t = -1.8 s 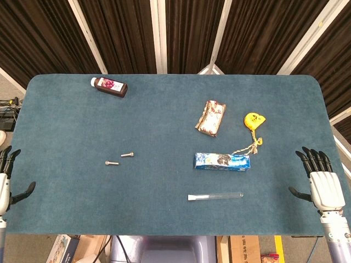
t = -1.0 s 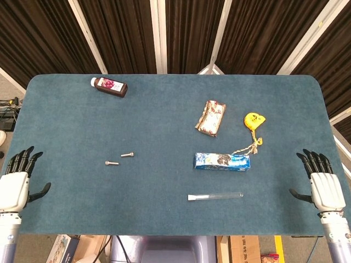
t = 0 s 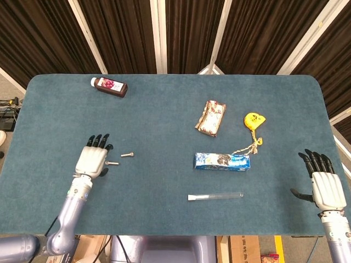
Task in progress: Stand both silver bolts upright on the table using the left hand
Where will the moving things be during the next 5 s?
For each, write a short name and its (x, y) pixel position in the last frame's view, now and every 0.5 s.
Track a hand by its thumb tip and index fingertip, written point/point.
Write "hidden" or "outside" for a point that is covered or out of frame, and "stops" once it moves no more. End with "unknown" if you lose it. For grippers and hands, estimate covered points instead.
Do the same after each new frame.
silver bolt: (112, 163) (112, 163) hidden hidden hidden hidden hidden hidden (108, 164) (105, 164) (112, 162)
left robot hand: (108, 169)/(112, 148) (115, 170)/(118, 153) (117, 170)/(121, 154) (118, 169)/(121, 156) (117, 167)/(119, 158) (116, 166)/(118, 160) (116, 165)/(117, 161) (115, 165)/(117, 162) (111, 165)/(111, 162) (106, 165)/(106, 162) (113, 163)/(112, 160)

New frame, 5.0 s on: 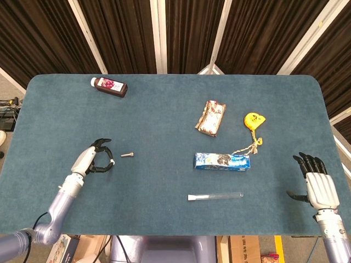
silver bolt: (112, 162) (104, 162) (99, 164) (98, 167) (99, 169) (99, 169) (99, 169) (99, 169) hidden hidden hidden
left robot hand: (113, 163)/(112, 160) (104, 164)/(104, 161) (99, 165)/(98, 162) (97, 168)/(97, 164) (94, 167)/(95, 159) (92, 159)/(94, 145) (102, 150)/(104, 137) (116, 154)/(117, 142) (122, 159)/(123, 148) (122, 159)/(123, 151) (123, 158)/(123, 152)

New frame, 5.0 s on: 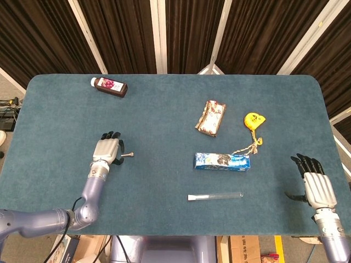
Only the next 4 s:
left robot hand: (123, 158)/(123, 152) (123, 158)/(123, 153) (123, 157)/(123, 154) (124, 156)/(124, 152) (124, 154)/(124, 150) (125, 153)/(125, 149) (125, 150)/(127, 138) (114, 149)/(116, 129) (66, 162)/(65, 137)

